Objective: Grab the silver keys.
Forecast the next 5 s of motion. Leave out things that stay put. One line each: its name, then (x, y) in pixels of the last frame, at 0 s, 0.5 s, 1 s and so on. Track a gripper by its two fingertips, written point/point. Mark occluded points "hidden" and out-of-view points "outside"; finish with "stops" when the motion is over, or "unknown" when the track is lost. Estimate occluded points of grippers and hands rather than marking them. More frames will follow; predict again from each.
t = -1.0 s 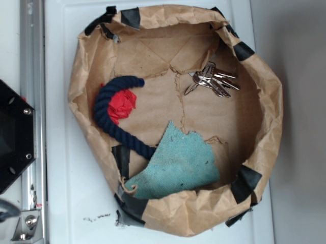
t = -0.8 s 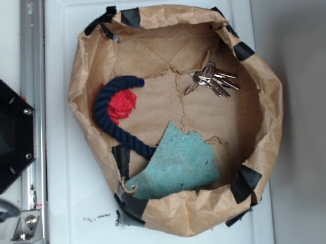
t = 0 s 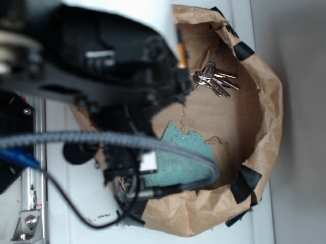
silver keys: (212, 80) (212, 80) (212, 80) (212, 80) (212, 80) (212, 80) (212, 80) (212, 80) (212, 80) (210, 82) (203, 88)
black robot gripper: (148, 157)/(142, 84) (163, 139)/(155, 74) (166, 136)/(157, 72) (198, 125)/(177, 68) (210, 124)/(187, 70) (208, 121)/(186, 71) (211, 115)/(190, 68) (212, 106)/(195, 67) (205, 86)/(200, 75) (199, 87)/(195, 77) (190, 90)/(186, 81)

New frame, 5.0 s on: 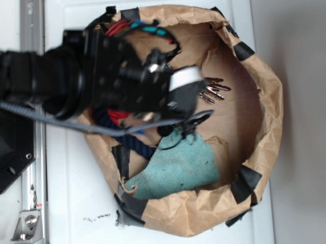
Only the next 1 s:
black robot gripper: (190, 90)/(186, 81) (191, 82)/(187, 72) (193, 78)/(188, 69)

